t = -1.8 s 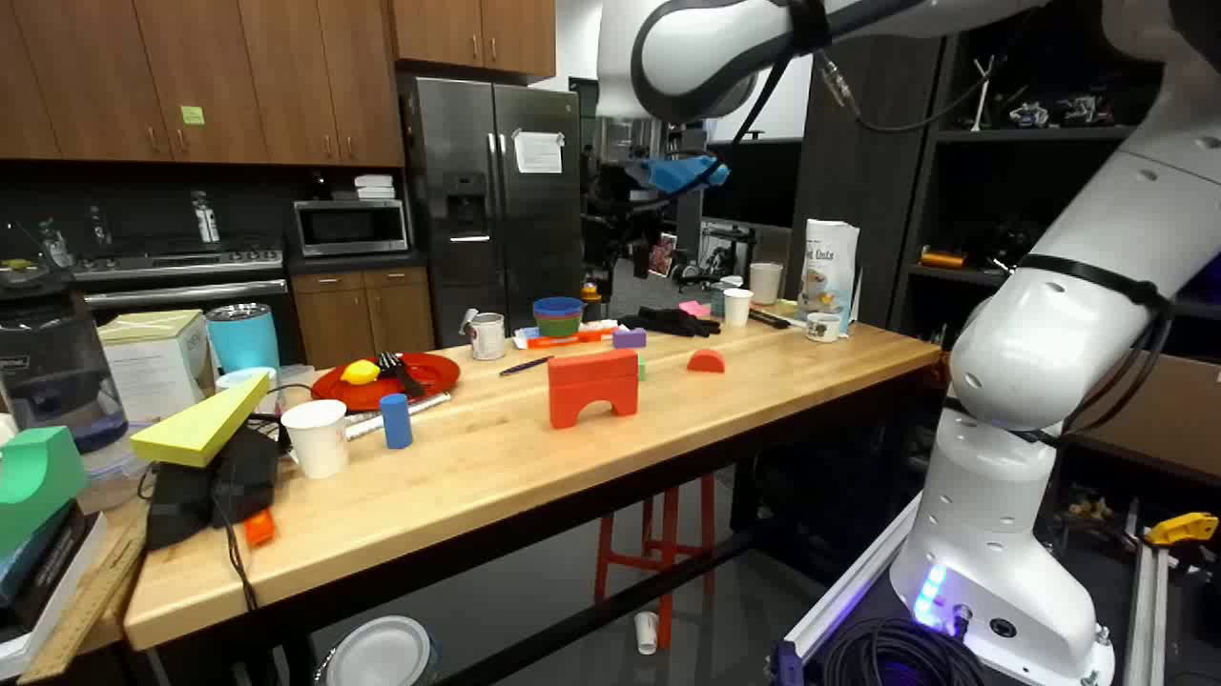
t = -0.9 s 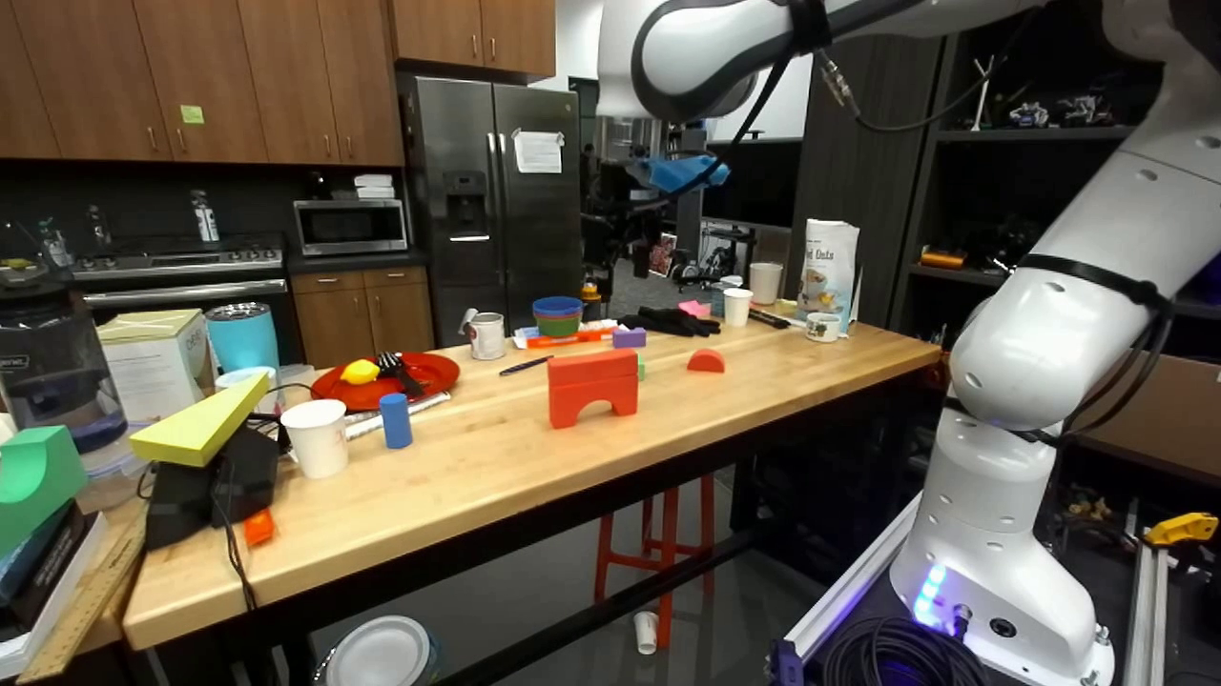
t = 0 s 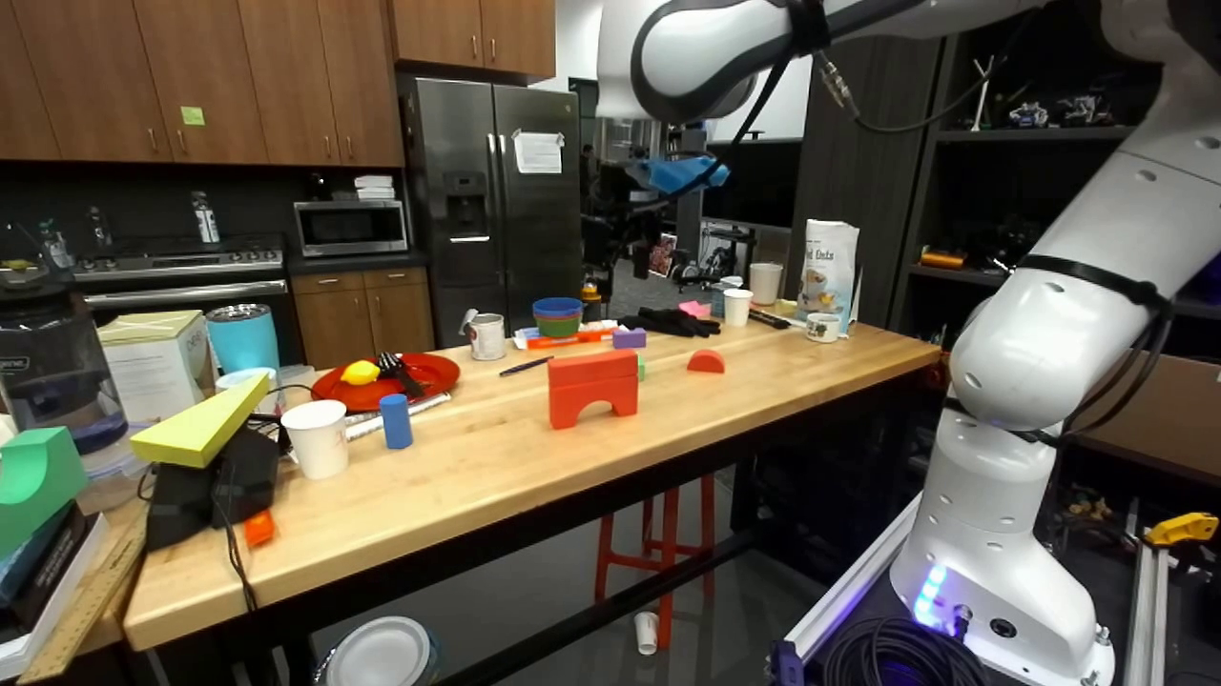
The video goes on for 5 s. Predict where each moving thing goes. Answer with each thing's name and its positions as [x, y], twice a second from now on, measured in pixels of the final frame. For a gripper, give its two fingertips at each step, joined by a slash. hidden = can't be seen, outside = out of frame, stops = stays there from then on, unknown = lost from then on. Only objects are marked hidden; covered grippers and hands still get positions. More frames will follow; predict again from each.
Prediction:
gripper: [638, 281]/[605, 298] [638, 281]/[605, 298] [661, 317]/[622, 326] [716, 360]/[673, 358] [707, 334]/[664, 326] [762, 314]/[715, 306] [833, 302]/[787, 288] [833, 303]/[800, 284] [822, 297]/[790, 278] [838, 283]/[804, 261] [838, 281]/[804, 261]

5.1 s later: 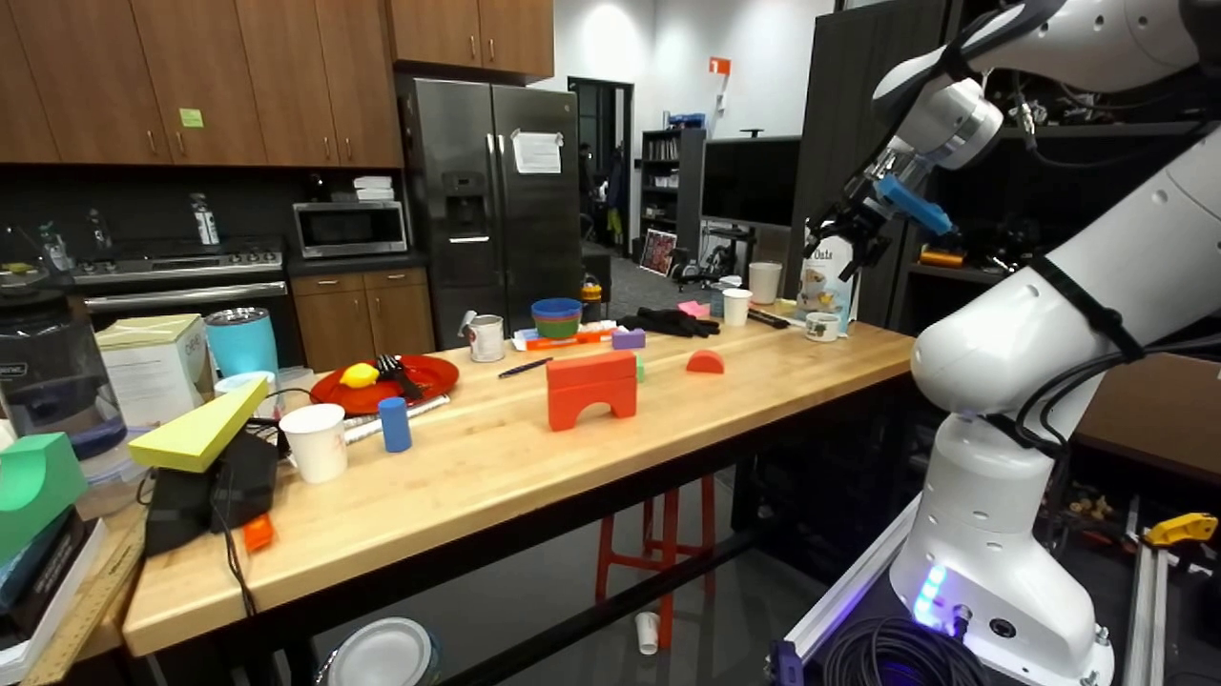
gripper: [838, 281]/[804, 261] [838, 280]/[804, 260] [845, 242]/[812, 231] [807, 199]/[779, 196] [810, 203]/[782, 200] [810, 203]/[782, 200] [809, 202]/[781, 200] [770, 182]/[752, 186] [739, 210]/[729, 213] [734, 238]/[728, 236] [735, 244]/[728, 244]

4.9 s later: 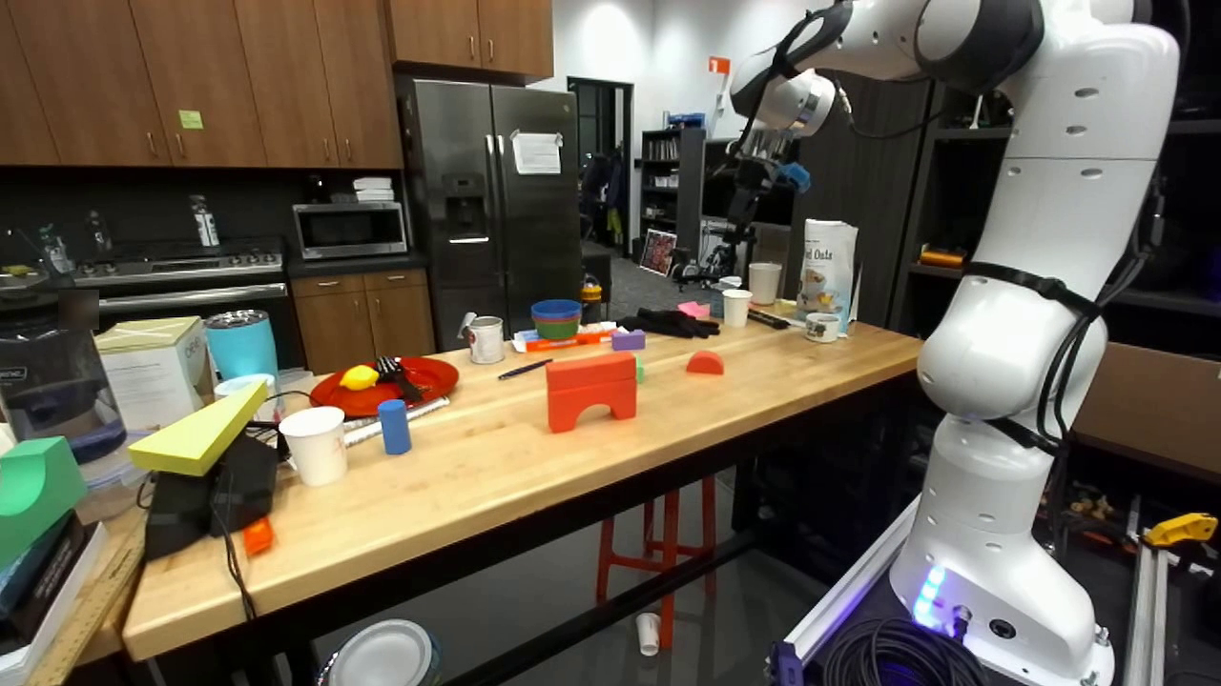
gripper: [734, 244]/[727, 244] [728, 263]/[722, 260] [729, 304]/[721, 297] [723, 317]/[715, 307] [724, 330]/[715, 318] [725, 343]/[717, 330] [730, 338]/[723, 333] [723, 340]/[719, 335] [720, 346]/[716, 341] [719, 350]/[715, 344] [721, 358]/[717, 353]

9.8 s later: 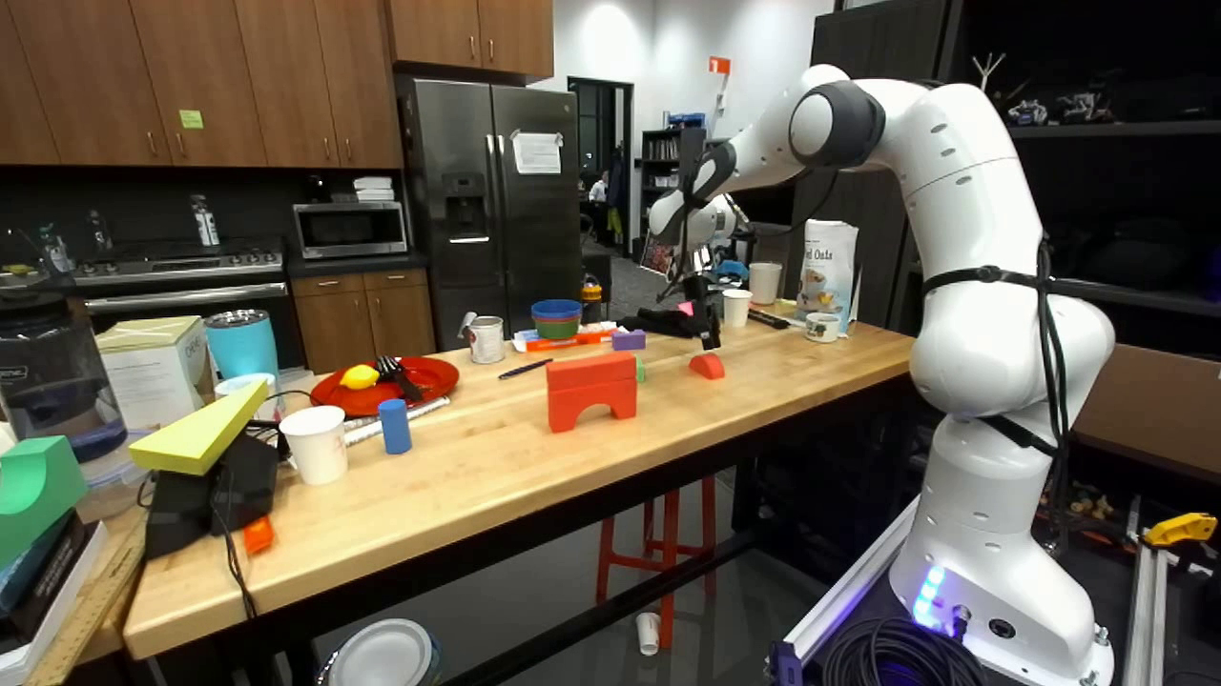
gripper: [717, 348]/[711, 350] [705, 351]/[701, 357] [705, 351]/[702, 357] [698, 362]/[690, 358] [697, 365]/[689, 359] [704, 361]/[692, 360] [709, 357]/[695, 360] [712, 361]/[700, 364] [712, 367]/[706, 367] [714, 364]/[708, 364] [721, 338]/[720, 340]

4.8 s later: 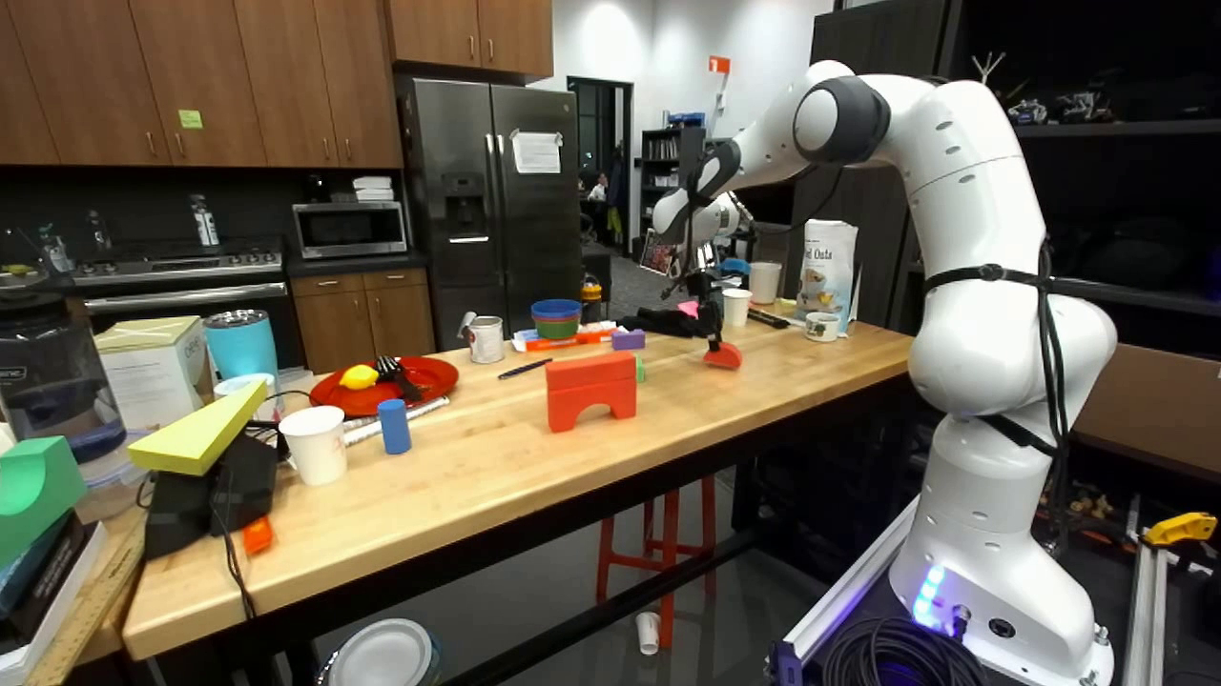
small red semicircle block: [723, 356] [724, 350] [725, 344] [715, 299] [697, 228] [663, 200] [649, 204] [639, 202] [605, 196] [575, 190] [584, 185]
gripper: [719, 349]/[716, 351] [721, 335]/[720, 338] [721, 335]/[720, 338] [709, 313]/[708, 316] [692, 219]/[697, 224] [655, 193]/[662, 198] [643, 194]/[651, 199] [632, 194]/[640, 199] [587, 189]/[598, 195] [565, 181]/[578, 188] [579, 178]/[593, 184]

